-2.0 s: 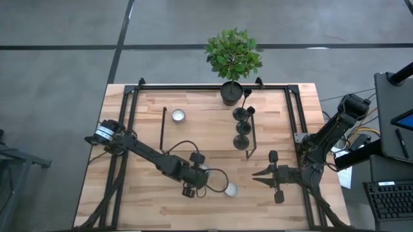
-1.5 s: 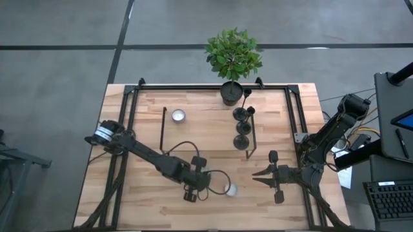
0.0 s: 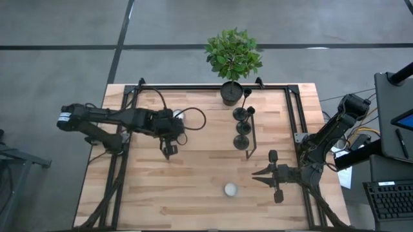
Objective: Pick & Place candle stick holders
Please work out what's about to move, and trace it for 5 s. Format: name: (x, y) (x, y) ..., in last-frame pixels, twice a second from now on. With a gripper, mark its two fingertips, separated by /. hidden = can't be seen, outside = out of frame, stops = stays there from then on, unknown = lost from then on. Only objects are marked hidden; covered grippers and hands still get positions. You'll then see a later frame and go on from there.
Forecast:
robot's left gripper: (179, 134)/(179, 134) (181, 134)/(181, 134) (181, 132)/(181, 133) (198, 154)/(198, 155) (214, 189)/(214, 190) (226, 196)/(224, 200) (228, 192)/(227, 196) (225, 193)/(225, 193) (217, 192)/(217, 192) (190, 163)/(190, 163) (184, 155)/(184, 155)

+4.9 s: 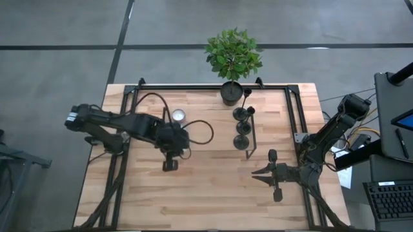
white tealight candle in metal cup: hidden hidden hidden (190, 142) (185, 142) (178, 142) stops
robot's left gripper: (182, 152)/(182, 152) (185, 151)/(185, 151) (184, 147)/(184, 147) (186, 147)/(186, 147) (187, 150)/(187, 150) (180, 147)/(180, 147) (181, 147)/(181, 148) (181, 143)/(181, 146) (181, 145)/(181, 147) (173, 150)/(173, 152) (166, 162)/(166, 162)

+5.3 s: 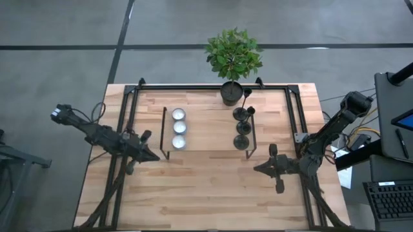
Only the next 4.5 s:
robot's right gripper: (253, 169)/(253, 169) (261, 160)/(261, 160) (266, 160)/(266, 160) (266, 155)/(266, 155) stops

